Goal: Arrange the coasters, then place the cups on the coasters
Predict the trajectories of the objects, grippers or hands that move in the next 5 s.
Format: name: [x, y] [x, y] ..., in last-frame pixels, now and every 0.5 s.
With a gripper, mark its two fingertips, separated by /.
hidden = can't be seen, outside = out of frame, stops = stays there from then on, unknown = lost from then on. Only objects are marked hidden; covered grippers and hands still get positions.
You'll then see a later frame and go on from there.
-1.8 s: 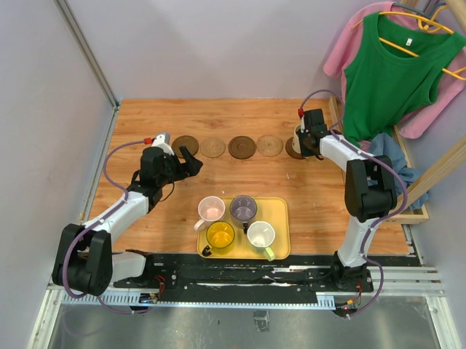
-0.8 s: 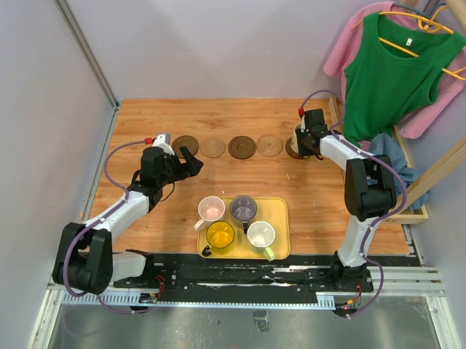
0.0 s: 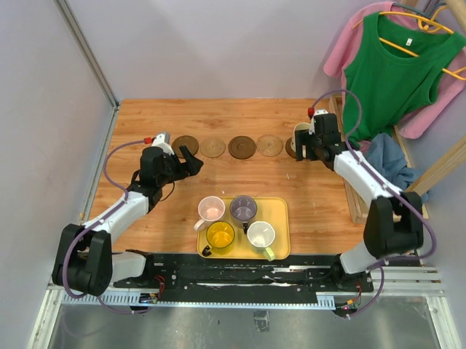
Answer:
pale green mug with white interior: [261, 238] [261, 238] [261, 238] [261, 238] [260, 236] [259, 235] [258, 234] [258, 234] [259, 233] [261, 232] [268, 229]
robot's left gripper: [185, 166]/[202, 162] [185, 169]/[203, 165] [187, 177]/[206, 176] [190, 186]/[209, 185] [190, 192]/[209, 191] [190, 193]/[209, 192] stops
robot's right gripper: [298, 154]/[320, 152] [283, 194]/[305, 186] [276, 232]/[296, 219] [264, 259]/[283, 239] [262, 254]/[276, 243] [263, 252]/[273, 244] [263, 252]/[272, 246] [263, 255]/[272, 249] [265, 253]/[271, 249] [269, 252]/[272, 250] [276, 250]/[280, 247]

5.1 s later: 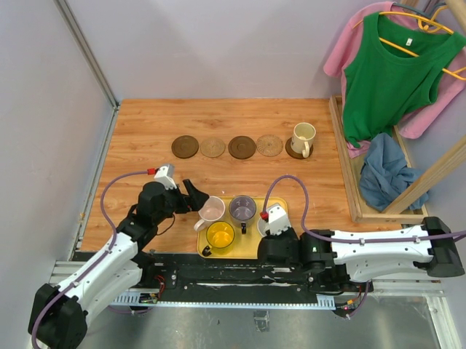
pale green mug with white interior: [270, 228] [280, 183] [274, 146] [271, 134] [272, 129] [269, 133] [270, 134] stops
robot's left gripper: [190, 197]/[208, 195] [192, 190]/[211, 188] [189, 168]/[210, 166] [182, 166]/[203, 162] [183, 167]/[204, 164] [184, 167]/[205, 164] stops
robot's right gripper: [278, 244]/[281, 242] [282, 201]/[286, 200] [277, 160]/[281, 160] [269, 147]/[272, 147] [270, 141]/[274, 141] [269, 144]/[272, 144] [269, 145]/[273, 145] [273, 146]/[276, 145] stops

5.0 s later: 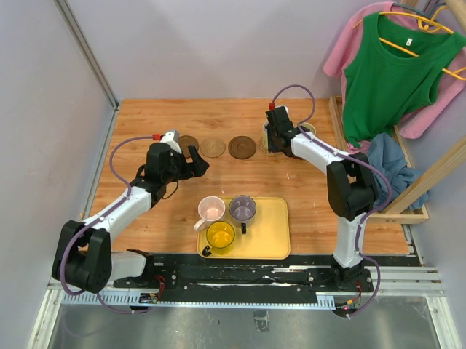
purple mug with black handle: [242, 211] [242, 211] [242, 211] [242, 211] [242, 211] [243, 211] [244, 211] [244, 210] [243, 208] [244, 201] hidden
robot's left gripper: [188, 168]/[208, 164] [188, 168]/[208, 164] [189, 168]/[209, 165] [189, 173]/[209, 170] [189, 176]/[209, 173] [190, 179]/[209, 176] stops
robot's right gripper: [272, 148]/[276, 148] [265, 152]/[281, 151] [262, 160]/[279, 157] [247, 207]/[272, 197] [241, 221]/[264, 210] [239, 230]/[259, 219] [247, 232]/[260, 225] [249, 229]/[256, 226] [250, 226]/[253, 224] [250, 213]/[253, 211] [238, 173]/[242, 172]

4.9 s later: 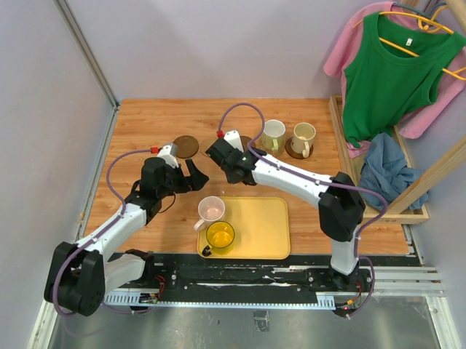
robot's left gripper: [189, 180]/[208, 177] [188, 183]/[207, 181] [188, 184]/[207, 182] [189, 186]/[208, 184] [189, 187]/[208, 184] [189, 187]/[208, 185] [189, 184]/[208, 182] [190, 181]/[209, 180] [185, 188]/[205, 188] [184, 205]/[200, 202] [179, 214]/[198, 210]
robot's right gripper: [237, 176]/[240, 175] [246, 156]/[249, 156] [246, 156]/[249, 155] [243, 157]/[246, 157] [241, 157]/[246, 157] [238, 160]/[249, 159] [238, 146]/[253, 144] [259, 148]/[276, 146] [268, 145]/[277, 144] [252, 132]/[254, 131] [252, 144]/[255, 143]

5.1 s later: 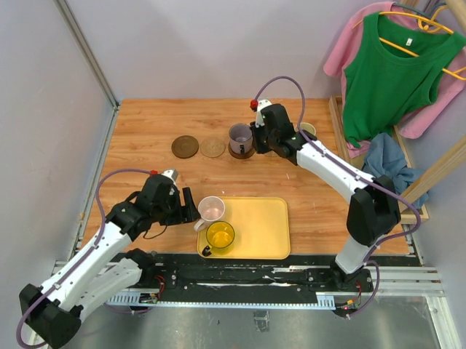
pink mug: [211, 212] [211, 212] [214, 210] [215, 209] [215, 208] [215, 202] [215, 199] [213, 167] [208, 141] stops
robot's left gripper: [181, 218]/[200, 215] [183, 220]/[202, 219] [192, 221]/[210, 223] [200, 221]/[213, 224] [203, 224]/[217, 228] [209, 222]/[213, 223] [207, 220]/[211, 221] [211, 186]/[214, 186] [201, 162]/[205, 163] [205, 158]/[208, 158] [206, 155]/[210, 155]
robot's right gripper: [253, 145]/[256, 144] [255, 145]/[258, 144] [255, 147]/[258, 146] [256, 151]/[259, 150] [258, 154]/[261, 153] [259, 157]/[262, 156] [262, 161]/[266, 161] [278, 167]/[282, 167] [285, 169]/[289, 168] [285, 171]/[289, 170] [283, 172]/[287, 171]

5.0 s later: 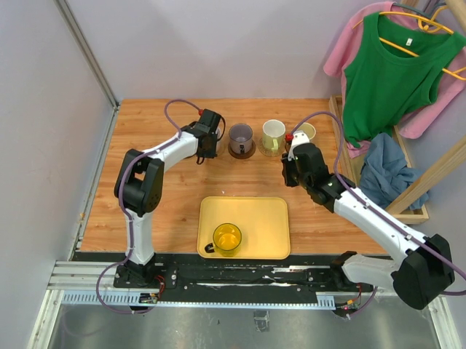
robot's left gripper: [206, 155]/[209, 156] [208, 155]/[211, 155] [206, 155]/[212, 155] [200, 152]/[212, 153] [196, 155]/[208, 155] [193, 157]/[209, 158] [198, 190]/[219, 198] [196, 217]/[217, 227] [189, 236]/[211, 244] [190, 243]/[212, 250] [194, 243]/[215, 250]
robot's right gripper: [284, 172]/[287, 171] [282, 173]/[286, 172] [280, 174]/[284, 173] [280, 174]/[283, 173] [279, 174]/[283, 173] [279, 174]/[283, 173] [278, 175]/[284, 173] [273, 179]/[283, 176] [255, 208]/[261, 203] [240, 225]/[244, 218] [236, 232]/[239, 226]

